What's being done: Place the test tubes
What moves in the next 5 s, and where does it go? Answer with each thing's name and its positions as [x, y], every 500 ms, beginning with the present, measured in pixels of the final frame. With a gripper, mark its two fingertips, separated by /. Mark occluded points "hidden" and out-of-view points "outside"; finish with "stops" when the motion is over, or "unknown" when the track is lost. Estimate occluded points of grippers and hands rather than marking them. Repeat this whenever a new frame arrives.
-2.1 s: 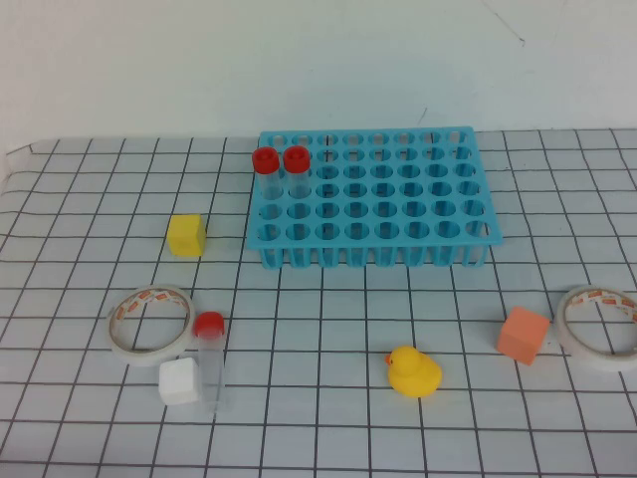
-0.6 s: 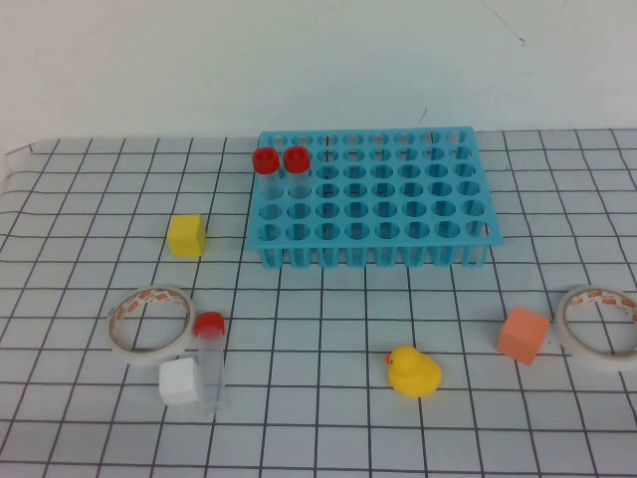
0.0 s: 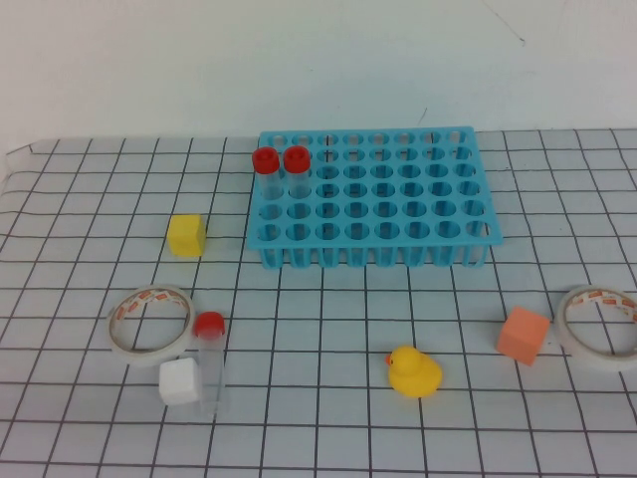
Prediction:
clear test tube with red cap: [210, 361] [210, 361] [210, 361] [210, 361] [210, 361] hidden [213, 358] [224, 349] [234, 345] [234, 292] [195, 203]
white tape roll: [151, 325] [151, 325] [151, 325] [151, 325] [151, 325] [151, 325] [151, 325] [151, 325] [143, 327] [137, 330] [137, 330]
right gripper: outside outside outside [397, 323]/[400, 342] [264, 338]/[239, 361] [232, 355]/[193, 377] [232, 362]/[194, 382] [238, 355]/[217, 370] [247, 348]/[233, 361] [250, 294]/[237, 309] [213, 206]/[195, 229]

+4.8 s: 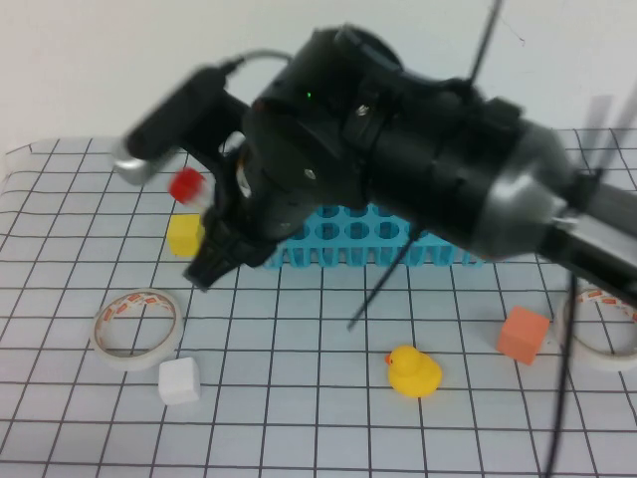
clear test tube with red cap: [226, 214] [147, 186] [182, 206] [174, 321] [126, 373] [68, 431] [38, 472] [42, 474] [39, 470] [30, 436] [57, 262]
left gripper: outside outside outside [16, 410]/[0, 394] [34, 417]/[4, 395] [44, 423]/[2, 402] [54, 433]/[6, 404] [62, 443]/[16, 400] [54, 433]/[10, 396] [26, 385]/[3, 362] [76, 207]/[28, 182]
right gripper: [246, 218]/[232, 235] [164, 187]/[139, 219] [223, 211]/[197, 259] [211, 322]/[184, 380] [162, 373]/[133, 436] [105, 431]/[91, 461] [70, 469]/[68, 476] [67, 466]/[65, 476] [70, 454]/[71, 476] [213, 408]/[206, 442] [521, 368]/[516, 389]

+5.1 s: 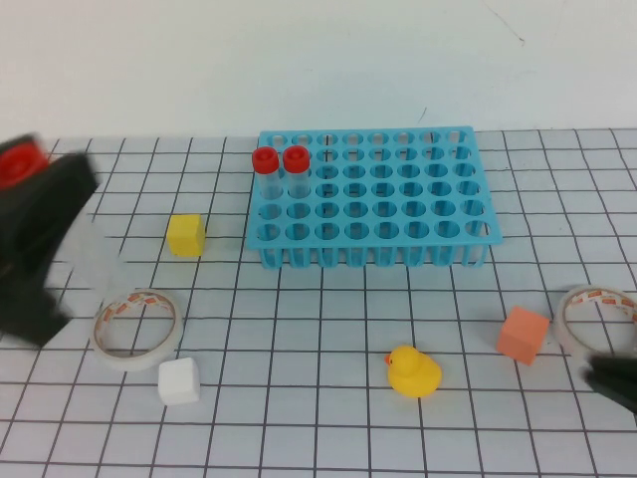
clear test tube with red cap: [65, 221] [210, 173] [221, 149] [272, 145] [343, 144] [356, 149] [331, 159] [323, 161] [334, 152] [329, 150] [328, 149]
left gripper: [90, 165]/[35, 139] [247, 130]/[207, 100] [254, 110]/[218, 84] [305, 103]/[268, 82] [377, 99]/[338, 82] [387, 105]/[350, 92] [354, 119]/[323, 109] [342, 123]/[314, 115] [356, 115]/[326, 108] [349, 114]/[320, 108] [346, 115]/[317, 109]

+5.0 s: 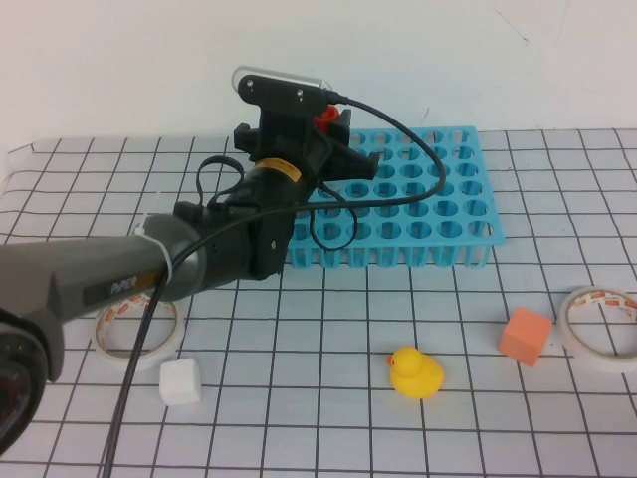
clear test tube with red cap: [328, 149] [327, 161] [330, 168] [327, 179] stops
left gripper: [346, 115]/[317, 109] [347, 129]/[317, 122] [350, 139]/[320, 132] [338, 38]/[284, 24] outside [85, 264]/[68, 245] [111, 389]/[99, 376] [127, 464]/[117, 455] outside [10, 469]/[3, 464] outside

